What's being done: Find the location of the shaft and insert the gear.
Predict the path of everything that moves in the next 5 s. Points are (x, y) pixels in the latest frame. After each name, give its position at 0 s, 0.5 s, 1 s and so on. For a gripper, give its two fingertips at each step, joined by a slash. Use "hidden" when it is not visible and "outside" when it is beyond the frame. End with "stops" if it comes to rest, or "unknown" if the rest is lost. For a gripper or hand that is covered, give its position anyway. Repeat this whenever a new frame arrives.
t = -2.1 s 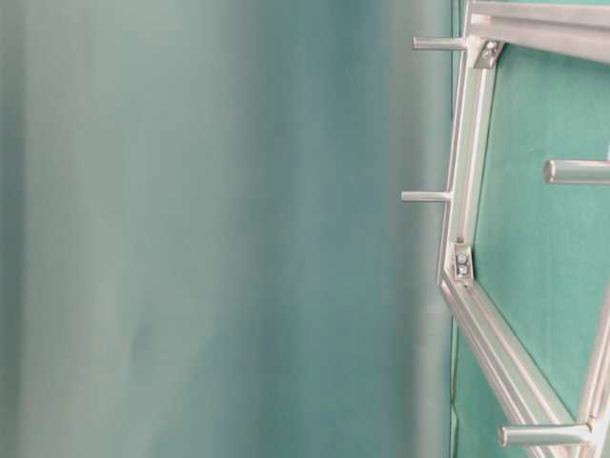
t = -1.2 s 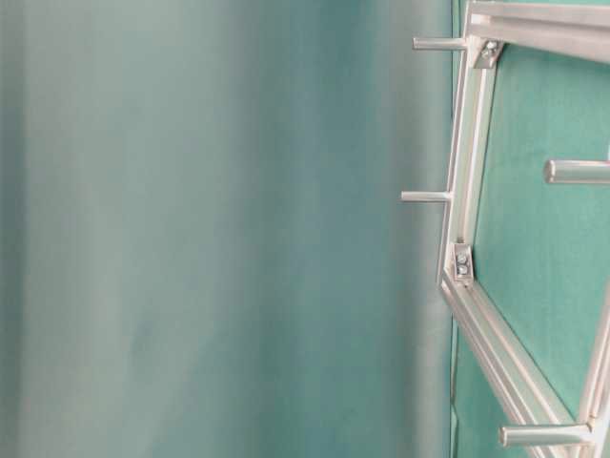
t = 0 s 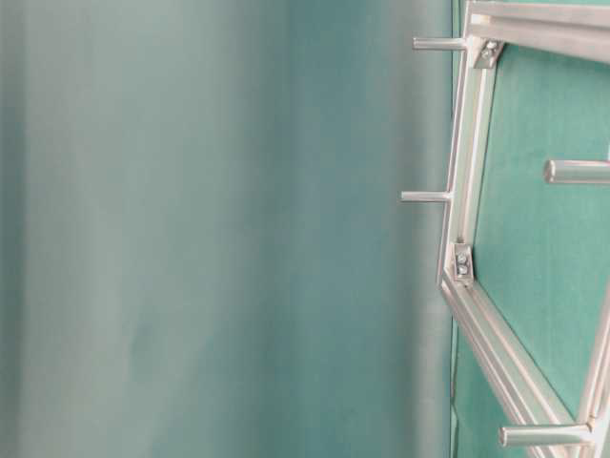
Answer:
blue plastic gear: hidden hidden hidden hidden hidden hidden hidden hidden hidden (490, 2) (502, 58)

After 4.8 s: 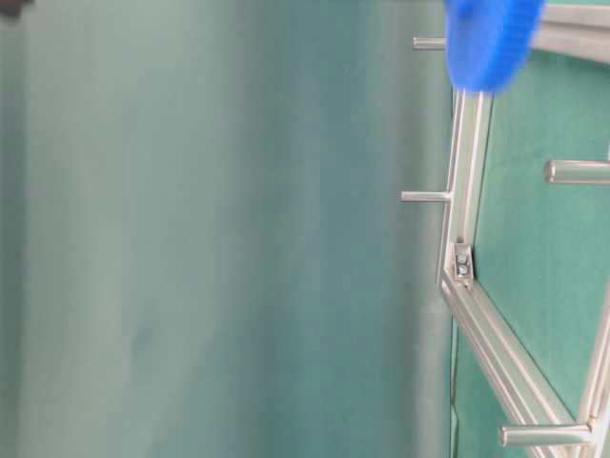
blue plastic gear: (494, 19) (513, 107) (543, 133) (551, 151) (564, 179) (560, 201) (539, 198) (530, 173) (545, 160) (554, 167) (550, 174)
black robot gripper: outside (503, 105)/(482, 113) (537, 140)/(513, 141) (552, 157)/(527, 156) (573, 188)/(544, 185) (569, 212)/(541, 206) (539, 213)/(517, 204) (525, 185)/(506, 180) (545, 170)/(520, 170) (555, 178)/(528, 177) (550, 189)/(525, 185)

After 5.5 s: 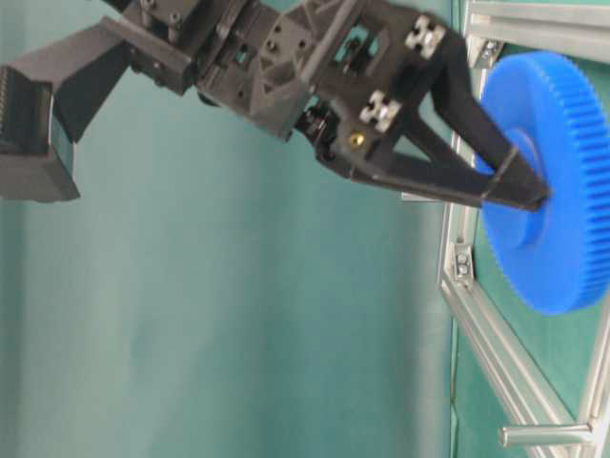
blue plastic gear: (547, 181) (548, 173) (547, 173) (549, 170) (551, 170) (550, 175) (552, 172) (551, 172) (552, 171) (554, 167) (556, 165)
black robot gripper: (545, 199)/(521, 193) (549, 197)/(523, 193) (550, 198)/(523, 195) (549, 187)/(521, 188) (549, 180)/(518, 186) (552, 180)/(515, 191) (548, 177)/(516, 186) (544, 181)/(513, 191) (546, 181)/(513, 191) (550, 172)/(516, 187) (552, 168)/(518, 183)

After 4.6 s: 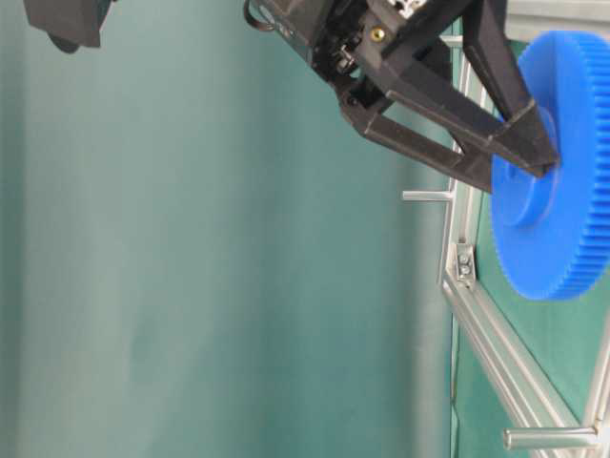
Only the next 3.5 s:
blue plastic gear: (556, 165) (556, 165) (559, 164) (584, 147) (592, 144) stops
black robot gripper: (552, 168)/(518, 184) (552, 168)/(518, 183) (559, 168)/(524, 181) (601, 148)/(563, 161) (571, 164)/(530, 174) (521, 189)/(478, 196) (508, 184)/(464, 194) (494, 121)/(452, 142)

